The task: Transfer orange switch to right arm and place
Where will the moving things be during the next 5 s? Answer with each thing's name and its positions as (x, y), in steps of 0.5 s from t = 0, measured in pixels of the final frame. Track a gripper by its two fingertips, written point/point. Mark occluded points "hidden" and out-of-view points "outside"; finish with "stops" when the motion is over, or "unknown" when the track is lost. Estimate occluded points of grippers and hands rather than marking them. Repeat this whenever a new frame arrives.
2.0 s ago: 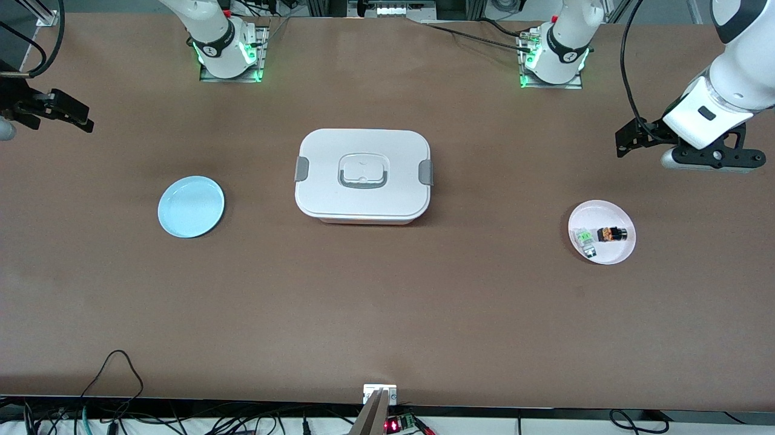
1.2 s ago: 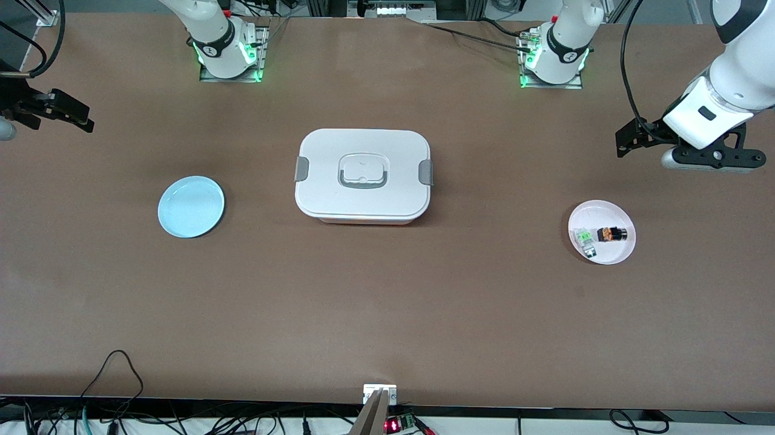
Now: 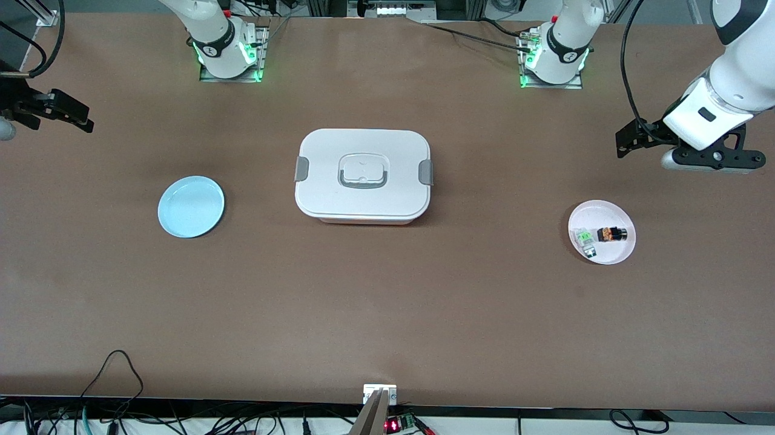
robot's left gripper: (619, 154)/(667, 157) (620, 155)/(667, 157) (619, 156)/(666, 158) (613, 157)/(658, 160) (607, 175)/(651, 178) (617, 208)/(659, 209) (635, 213)/(679, 207) (625, 242)/(664, 244) (613, 238)/(648, 240) (602, 232)/(634, 234) (598, 229)/(629, 231)
robot's right gripper: (40, 125)/(89, 128) (39, 125)/(88, 128) (39, 126)/(88, 130) (35, 120)/(85, 123) (41, 124)/(90, 126) (42, 126)/(90, 129) (42, 127)/(90, 130) (41, 134)/(90, 137) (48, 139)/(96, 141) (53, 142)/(100, 144) (53, 143)/(99, 146)

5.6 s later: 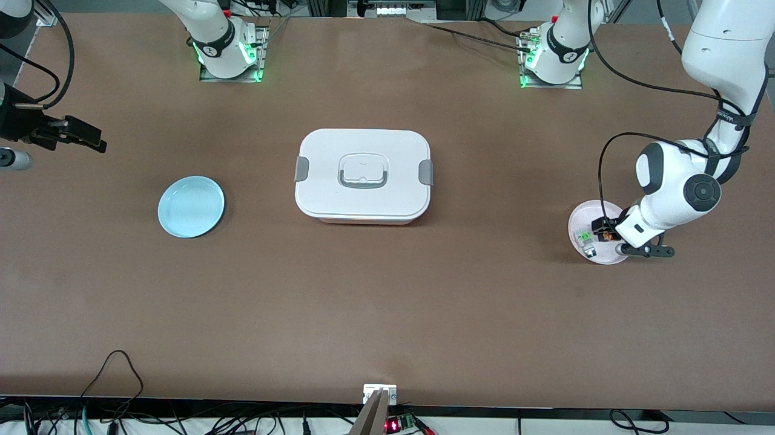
orange and black switch: (612, 234) (609, 234) (609, 232) (609, 216) (595, 213) (557, 214) (504, 214) (468, 211) (409, 206) (372, 203) (349, 197)
robot's left gripper: (595, 232)/(624, 234) (595, 239)/(623, 241) (598, 237)/(622, 240) (599, 217)/(623, 225) (586, 216)/(604, 234) (542, 207)/(551, 231) (493, 198)/(493, 228) (461, 194)/(460, 226) (396, 192)/(398, 227) (359, 187)/(364, 222) (338, 180)/(345, 214)
robot's right gripper: (56, 146)/(102, 148) (58, 147)/(104, 149) (64, 150)/(109, 152) (82, 157)/(126, 158) (95, 162)/(137, 162) (123, 158)/(153, 158) (166, 160)/(175, 157) (195, 176)/(193, 171) (237, 186)/(230, 182) (275, 190)/(269, 192) (308, 187)/(305, 197)

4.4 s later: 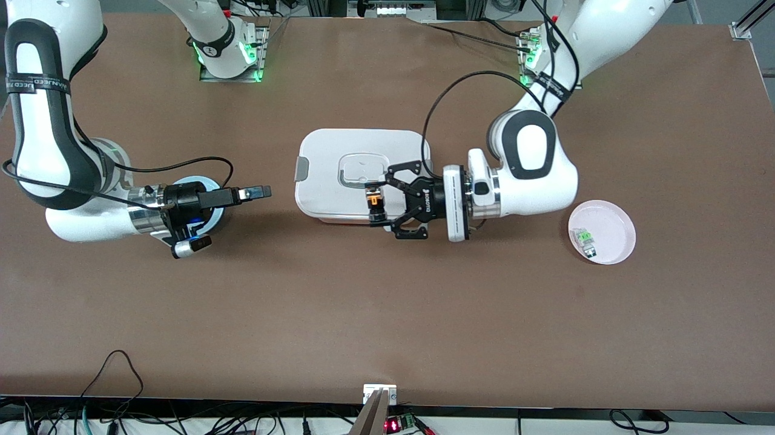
orange and black switch: (375, 204) (352, 197) (345, 194) (344, 193) (344, 193) (344, 193) (345, 194) (340, 196) (319, 194) (287, 185) (244, 185)
robot's left gripper: (365, 187)/(370, 222) (339, 180)/(345, 214) (332, 175)/(339, 210) (332, 176)/(339, 211) (332, 176)/(339, 211) (332, 176)/(339, 211) (332, 177)/(339, 212) (336, 169)/(345, 216) (384, 178)/(387, 228) (467, 170)/(460, 217) (548, 148)/(540, 186)
robot's right gripper: (271, 190)/(265, 191) (304, 186)/(301, 196) (323, 186)/(323, 199) (338, 184)/(337, 199) (347, 183)/(347, 197) (353, 179)/(353, 191) (355, 181)/(356, 187) (351, 185)/(351, 191) (329, 183)/(331, 187) (290, 177)/(298, 178) (240, 183)/(251, 178)

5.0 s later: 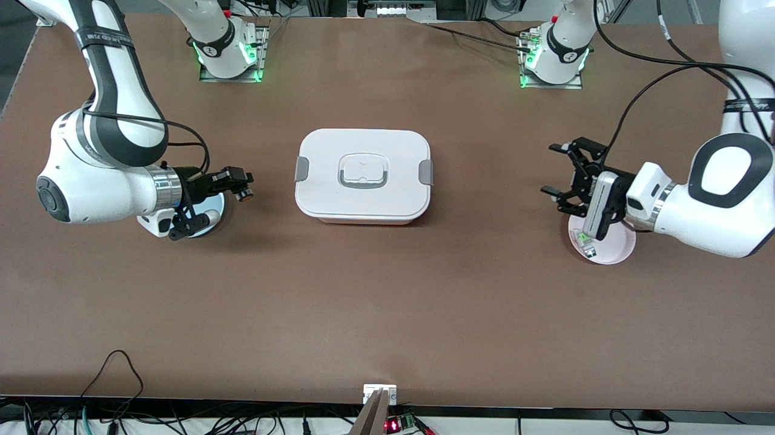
orange and black switch: (241, 185) (206, 189) (184, 201) (185, 205) stops
robot's left gripper: (551, 146)/(544, 185) (605, 124)/(620, 158) (615, 140)/(651, 167) (616, 170)/(659, 192) (621, 177)/(668, 186) (610, 160)/(658, 168) (606, 158)/(654, 166) (606, 158)/(654, 166) (607, 158)/(656, 166) (612, 156)/(662, 164) (623, 150)/(675, 154)
robot's right gripper: (237, 184)/(248, 178) (196, 193)/(206, 182) (172, 210)/(180, 196) (175, 216)/(181, 202) (178, 221)/(183, 208) (187, 217)/(190, 204) (185, 217)/(188, 204) (186, 214)/(189, 202) (177, 219)/(186, 194) (171, 220)/(186, 191) (156, 216)/(183, 188)

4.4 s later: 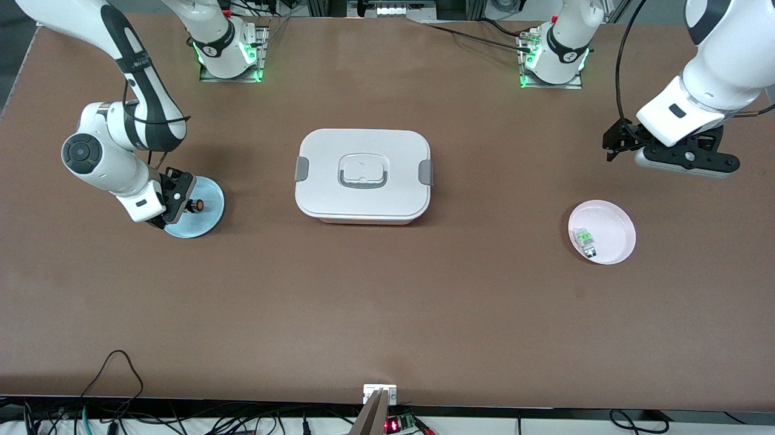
robot's left gripper: (610, 158)/(659, 166) (622, 151)/(673, 155) (631, 160)/(681, 163) (631, 162)/(681, 165) (633, 161)/(682, 164) (637, 160)/(687, 162) stops
robot's right gripper: (172, 221)/(186, 191) (157, 216)/(182, 187) (150, 207)/(190, 193) (140, 174)/(184, 177) (58, 168)/(109, 172) (21, 153)/(74, 159) (31, 143)/(81, 147) (19, 137)/(68, 143) stops

